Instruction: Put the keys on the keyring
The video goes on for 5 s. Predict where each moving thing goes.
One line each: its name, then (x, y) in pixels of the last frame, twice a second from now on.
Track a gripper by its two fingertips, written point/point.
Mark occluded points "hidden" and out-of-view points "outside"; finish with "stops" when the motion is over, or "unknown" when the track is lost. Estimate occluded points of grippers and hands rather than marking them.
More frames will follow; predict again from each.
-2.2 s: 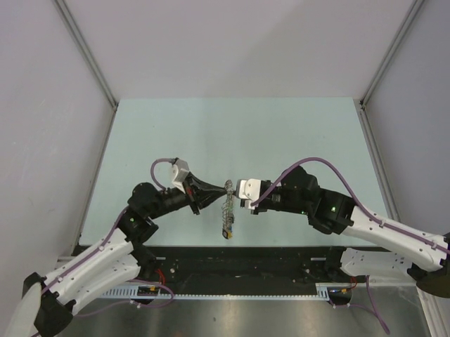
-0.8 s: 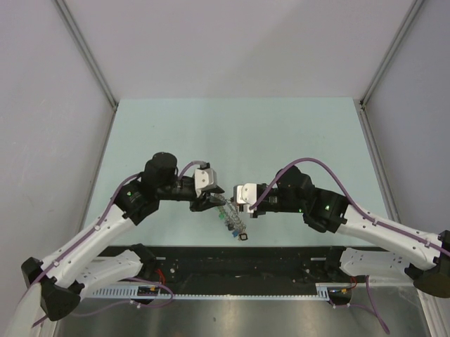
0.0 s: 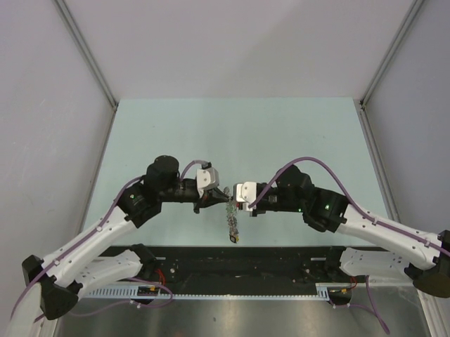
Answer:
metal keyring disc with tagged keys: (231, 213) (227, 208) (232, 207) (228, 211) (231, 213) (235, 216) (235, 218) (235, 218) (235, 218) (236, 217) (227, 202)
key with red tag: (238, 204) (234, 200) (237, 199) (234, 202) (237, 204) (240, 207) (239, 209) (239, 210) (240, 210) (240, 206) (232, 198)
robot's left gripper: (228, 199)/(228, 199) (228, 193)/(228, 193) (230, 187)/(230, 187) (220, 181)/(220, 181) (207, 174)/(214, 185) (224, 193)/(226, 206) (231, 200)/(231, 210) (232, 200)/(232, 209) (232, 202)/(233, 208) (233, 205)/(233, 205) (226, 192)/(226, 192)

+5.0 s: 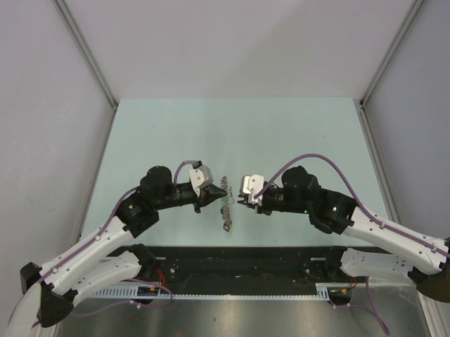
metal keyring disc with tagged keys: (226, 201) (226, 209) (226, 209) (225, 207) (226, 205) (228, 206) (227, 199) (226, 194) (242, 213) (258, 234) (258, 234)
key with red tag: (231, 197) (229, 200) hidden hidden hidden hidden hidden (235, 187) (250, 209) (264, 243) (264, 243)
robot's left gripper: (226, 192)/(226, 192) (223, 197)/(223, 197) (223, 198)/(223, 198) (223, 197)/(223, 197) (224, 191)/(224, 191) (226, 190)/(226, 190) (223, 182)/(223, 182) (223, 176)/(223, 176) (212, 159)/(212, 159) (178, 151)/(198, 149) (128, 163)/(152, 158)
robot's right gripper: (238, 201)/(238, 197) (229, 198)/(231, 187) (223, 196)/(224, 189) (225, 195)/(225, 195) (228, 192)/(228, 192) (230, 194)/(230, 194) (227, 191)/(227, 191) (229, 183)/(229, 183) (247, 179)/(248, 177) (291, 153)/(310, 150) (338, 151)/(365, 161)

